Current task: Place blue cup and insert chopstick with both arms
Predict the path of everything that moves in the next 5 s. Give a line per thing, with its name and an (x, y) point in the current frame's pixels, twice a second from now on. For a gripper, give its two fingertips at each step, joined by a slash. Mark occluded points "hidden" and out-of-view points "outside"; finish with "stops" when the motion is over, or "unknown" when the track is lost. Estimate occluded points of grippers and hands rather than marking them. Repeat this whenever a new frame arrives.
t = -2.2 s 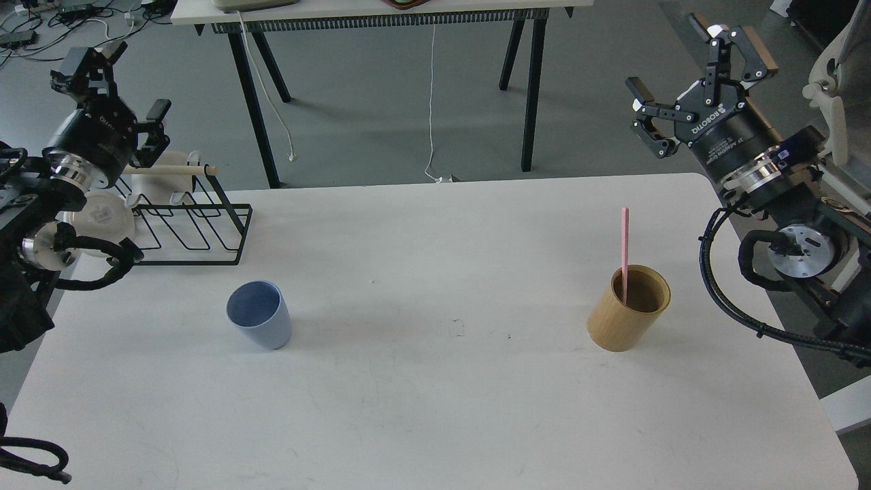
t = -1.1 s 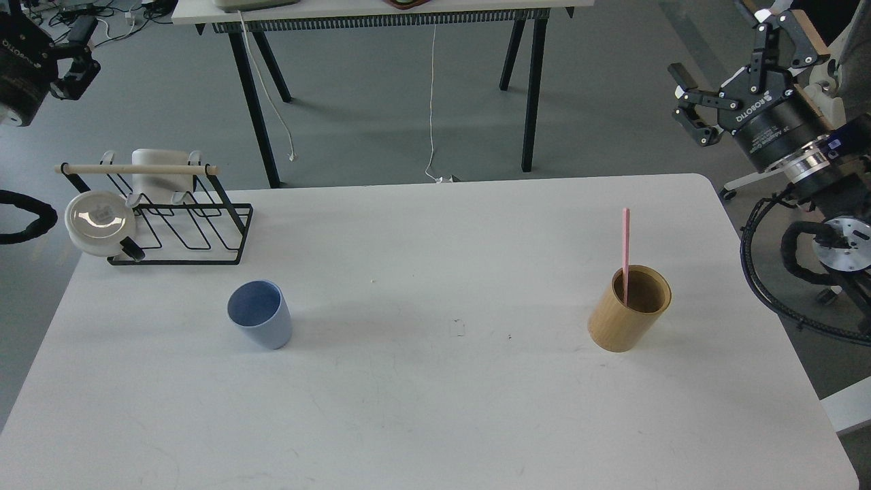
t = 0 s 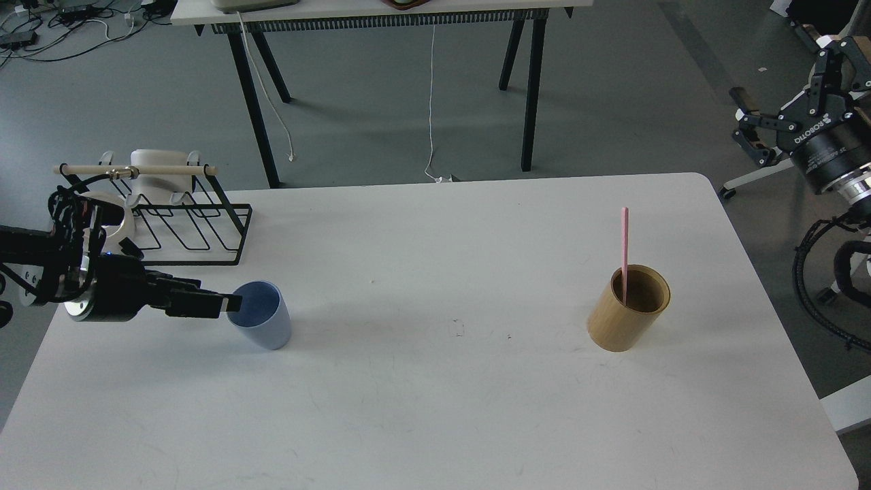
blue cup: (260, 314) (260, 314) (260, 314) (260, 314) (258, 314) (261, 313) (335, 286) (415, 269) (429, 290) (427, 307) (424, 310)
robot's left gripper: (235, 300)/(196, 286) (240, 292)/(199, 282) (251, 294)/(214, 286) (251, 294)/(226, 289) (239, 295)/(228, 292) (236, 293)/(234, 293) (288, 255)/(286, 254) (408, 249)/(407, 247) (419, 266)/(417, 263) (414, 287)/(410, 282) (416, 286)/(401, 269)
robot's right gripper: (803, 28)/(742, 85) (837, 39)/(776, 96) (833, 41)/(773, 98) (833, 46)/(773, 102) (834, 47)/(773, 103) (834, 47)/(774, 103) outside/(813, 104) outside/(837, 111) outside/(828, 121) outside/(820, 125) outside/(819, 124)

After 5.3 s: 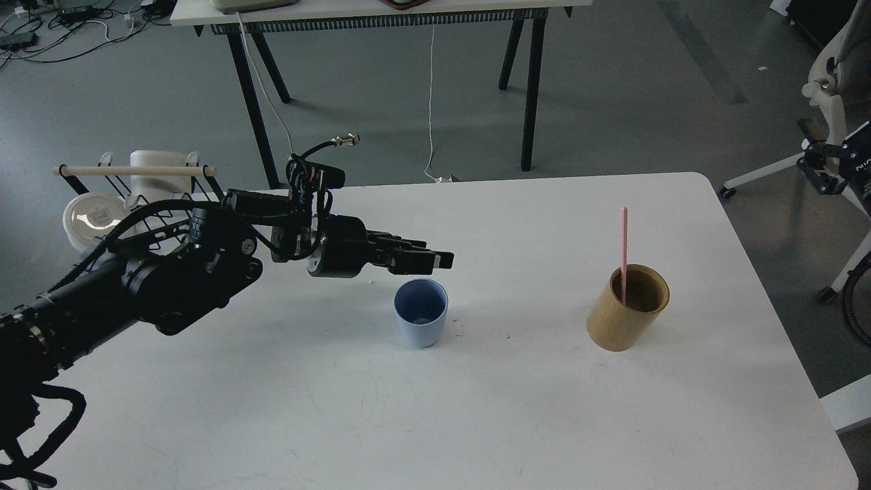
pink chopstick: (625, 270) (625, 270) (625, 270) (625, 270) (625, 270) (625, 270) (622, 272) (623, 263) (631, 189) (511, 168) (413, 214)
robot's left gripper: (447, 261)/(417, 248) (343, 48)/(359, 98) outside/(258, 44) (214, 16)/(256, 70) (213, 20)/(255, 74) (215, 38)/(255, 89) (212, 40)/(252, 92) (210, 42)/(250, 93) (208, 44)/(247, 95) (166, 83)/(204, 130) (147, 101)/(184, 146)
robot's right gripper: (868, 64)/(808, 117) (779, 85)/(771, 134) (686, 232)/(724, 218) (620, 240)/(649, 231) (609, 257)/(625, 250) (608, 250)/(620, 245) (608, 248)/(614, 245) (617, 236)/(619, 235) (630, 168)/(633, 166) (509, 103)/(511, 101) (380, 195)/(381, 193)

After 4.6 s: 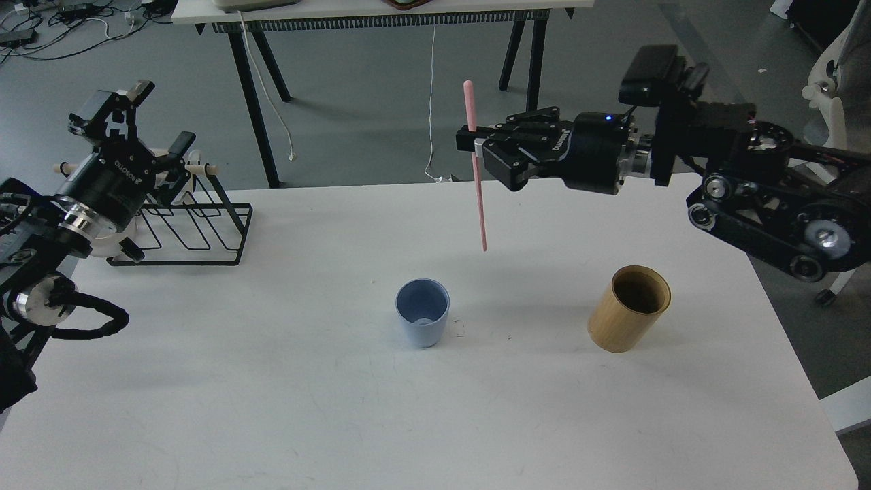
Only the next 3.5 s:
pink chopstick: (476, 166) (407, 220) (397, 250) (400, 282) stops
robot's left gripper: (154, 92)/(191, 138) (147, 103)/(184, 148) (146, 111)/(182, 156) (147, 111)/(183, 156) (157, 114)/(192, 159) (158, 106)/(195, 152) (167, 115)/(202, 159) unknown
robot's right gripper: (459, 138)/(460, 136) (374, 199)/(376, 198) (377, 233)/(379, 230) (373, 244)/(383, 229) (383, 209)/(413, 170) (588, 21)/(590, 62) (645, 64)/(604, 121) unknown

